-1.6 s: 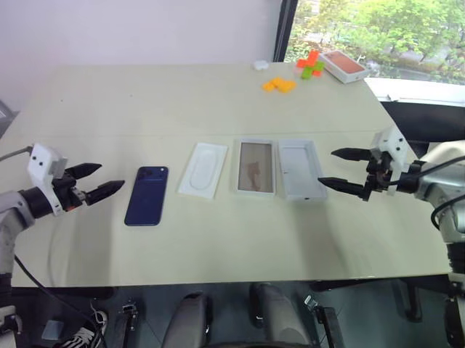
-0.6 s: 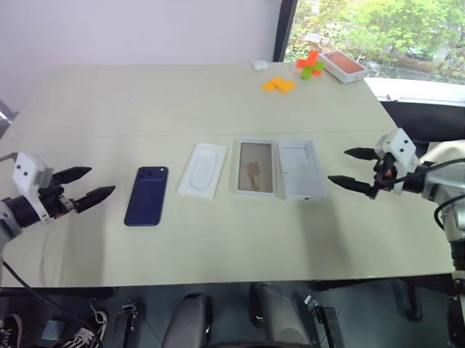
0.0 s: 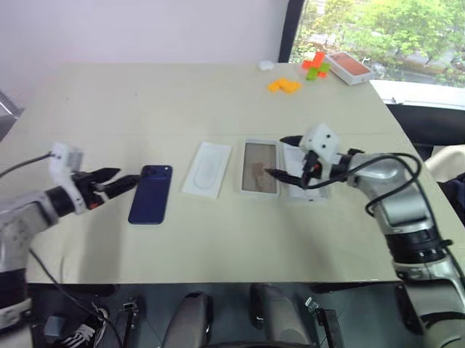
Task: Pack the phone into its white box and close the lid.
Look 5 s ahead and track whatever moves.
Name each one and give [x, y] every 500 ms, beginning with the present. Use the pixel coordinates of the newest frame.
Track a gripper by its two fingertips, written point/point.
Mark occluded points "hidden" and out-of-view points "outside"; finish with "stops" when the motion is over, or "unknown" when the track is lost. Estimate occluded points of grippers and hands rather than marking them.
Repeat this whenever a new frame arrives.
white insert tray: [203, 170] [203, 170] [203, 170] [214, 169] [211, 157] [248, 156] [255, 162] [256, 165] stops
left gripper: [121, 170]/[141, 177] [162, 165]/[167, 173] [203, 161]/[193, 170] [204, 167]/[201, 173] [199, 154]/[197, 157] [238, 153]/[239, 159] [243, 157]/[249, 165] [248, 159]/[254, 168] [261, 157]/[250, 170] [259, 155]/[246, 163] [218, 145]/[217, 154]
right gripper: [280, 140]/[264, 170] [278, 140]/[263, 170] [276, 139]/[262, 171] [275, 138]/[262, 170] [281, 136]/[266, 168] [314, 152]/[300, 180] [318, 154]/[304, 182] [318, 152]/[304, 179] [319, 150]/[304, 178] [314, 146]/[298, 173] [291, 141]/[276, 165]

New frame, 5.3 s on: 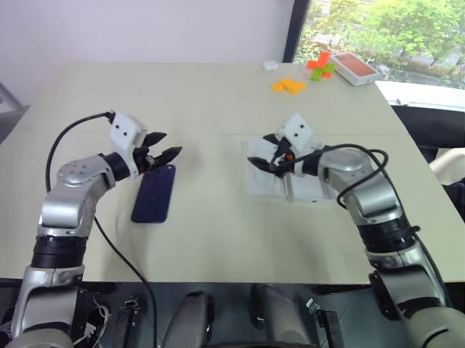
white insert tray: [259, 167] [259, 167] [259, 167] [259, 167] [259, 167] [259, 167] [254, 170] [240, 180] [234, 182] [231, 184] [231, 184]
white box base: [261, 168] [261, 168] [261, 168] [261, 168] [261, 168] [261, 168] [254, 171] [241, 181] [235, 183] stops
left gripper: [166, 134]/[182, 148] [169, 141]/[183, 156] [169, 141]/[183, 155] [167, 152]/[179, 165] [163, 162]/[178, 179] [160, 161]/[176, 182] [159, 160]/[176, 181] [160, 159]/[176, 181] [161, 158]/[177, 181] [161, 161]/[177, 182] [120, 173]/[138, 180]
right gripper: [262, 137]/[247, 158] [252, 167]/[250, 170] [252, 157]/[247, 163] [252, 170]/[246, 189] [255, 182]/[249, 209] [255, 184]/[251, 197] [248, 189]/[246, 200] [235, 200]/[233, 211] [228, 202]/[226, 213] [226, 192]/[219, 217] [207, 169]/[202, 177]

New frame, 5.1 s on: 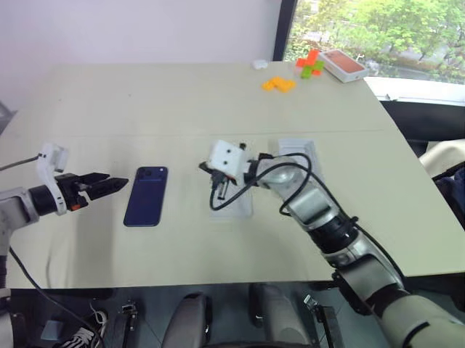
dark blue phone: [147, 196] [147, 196] [160, 196] [170, 200] [171, 201] [172, 200] [181, 185] [208, 175] [222, 177] [230, 176] [231, 179]
left gripper: [110, 175]/[129, 180] [132, 192]/[129, 195] [155, 189]/[146, 195] [172, 193]/[160, 199] [186, 196]/[176, 201] [186, 197]/[182, 200] [194, 185]/[190, 189] [219, 178]/[215, 181] [230, 180]/[226, 183] [241, 179]/[236, 182] [242, 178]/[230, 182]
right gripper: [203, 164]/[198, 167] [183, 178]/[182, 181] [187, 193]/[186, 196] [188, 196]/[187, 199] [187, 196]/[186, 200] [193, 193]/[191, 199] [226, 175]/[221, 194] [268, 162]/[260, 191] [293, 172]/[284, 201] [291, 168]/[282, 197] [288, 167]/[278, 196]

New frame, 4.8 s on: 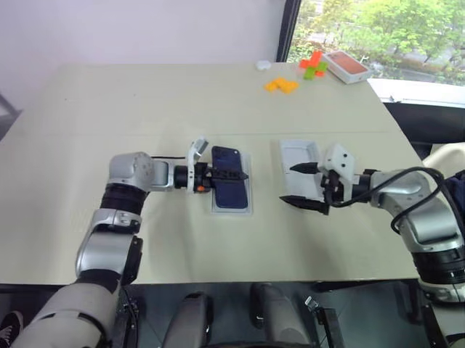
white box lid with blue phone picture: [302, 170] [302, 170] [302, 170] [302, 170] [302, 170] [302, 170] [297, 164] [258, 135] [223, 123] [206, 133] [197, 146]
left gripper: [248, 176]/[235, 181] [233, 180]/[222, 183] [207, 162]/[212, 173] [179, 135]/[196, 156] [174, 133]/[193, 155] [183, 145]/[202, 167] [185, 148]/[204, 169] [167, 144]/[187, 163] [153, 145]/[173, 162] stops
right gripper: [289, 168]/[279, 197] [285, 165]/[275, 194] [280, 157]/[270, 185] [279, 154]/[271, 177] [281, 158]/[271, 174] [284, 163]/[266, 174] [277, 165]/[270, 170] [245, 139]/[242, 139] [217, 126]/[214, 123] [201, 132]/[198, 129] [191, 144]/[188, 141]

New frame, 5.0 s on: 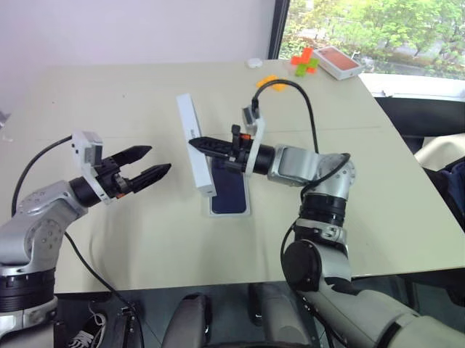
white box lid with blue phone picture: [197, 146] [191, 155] [190, 160] [199, 166] [213, 168] [224, 171] [233, 177] [233, 178] stops
left gripper: [152, 147]/[171, 165] [156, 151]/[176, 169] [167, 159]/[176, 168] [185, 165]/[187, 168] [200, 165]/[202, 168] [203, 164]/[205, 166] [201, 162]/[203, 165] [198, 166]/[200, 168] [196, 168]/[198, 170] [194, 171]/[197, 173] [194, 171]/[196, 173]
right gripper: [191, 144]/[188, 141] [185, 153]/[182, 150] [184, 157]/[181, 154] [194, 161]/[190, 158] [212, 164]/[208, 161] [233, 168]/[225, 169] [256, 174]/[242, 183] [254, 182]/[245, 190] [254, 189]/[251, 192] [259, 188]/[256, 191] [262, 188]/[260, 190]

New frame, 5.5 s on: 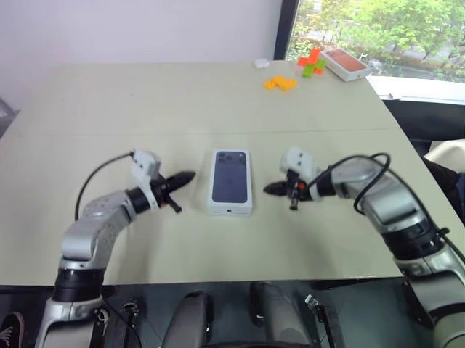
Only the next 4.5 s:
left gripper: [193, 172]/[195, 174] [205, 176]/[207, 178] [201, 184]/[203, 187] [198, 174]/[200, 177] [205, 171]/[207, 174] [212, 172]/[215, 174] [212, 171]/[214, 174] [211, 174]/[214, 176] [211, 170]/[214, 172] [214, 148]/[217, 150]
right gripper: [265, 188]/[263, 190] [259, 194]/[257, 196] [261, 205]/[259, 207] [262, 187]/[260, 189] [261, 178]/[259, 181] [257, 177]/[255, 180] [256, 175]/[254, 177] [256, 176]/[254, 178] [257, 174]/[254, 177] [259, 156]/[256, 158]

